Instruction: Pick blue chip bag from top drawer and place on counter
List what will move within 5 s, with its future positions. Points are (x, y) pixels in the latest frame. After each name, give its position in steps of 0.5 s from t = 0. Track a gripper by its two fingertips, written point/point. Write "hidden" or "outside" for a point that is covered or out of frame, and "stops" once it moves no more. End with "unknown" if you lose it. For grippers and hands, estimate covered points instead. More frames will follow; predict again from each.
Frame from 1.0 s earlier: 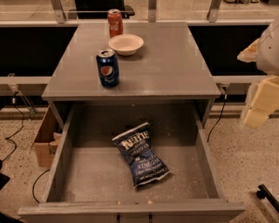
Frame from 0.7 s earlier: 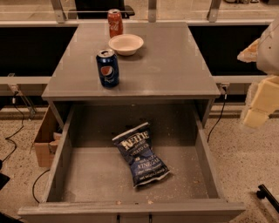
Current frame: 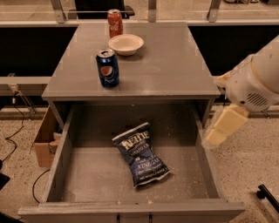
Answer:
blue chip bag: (141, 155) (141, 155) (141, 155) (141, 156) (141, 158) (143, 168) (144, 171) (145, 170) (150, 165) (170, 155) (194, 135)
robot gripper: (207, 147)/(206, 137) (168, 151)/(169, 142) (145, 157)/(148, 147) (132, 161)/(137, 151) (131, 162)/(137, 151) (134, 163)/(139, 154) (136, 162)/(139, 156) (138, 160)/(141, 156) (144, 156)/(146, 153) (166, 145)/(169, 141) (196, 120)/(199, 116)

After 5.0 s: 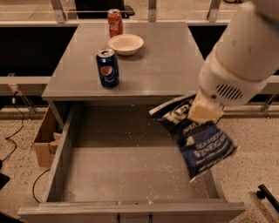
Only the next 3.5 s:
blue chip bag: (194, 135) (204, 105) (204, 76) (196, 48) (191, 24) (182, 23) (180, 21) (179, 21)
robot gripper: (196, 120)/(199, 116) (205, 90)/(207, 86) (203, 60)/(206, 57) (197, 34)/(200, 31) (191, 10)/(194, 7) (183, 9)/(186, 6) (181, 8)/(184, 5) (179, 8)/(182, 5)

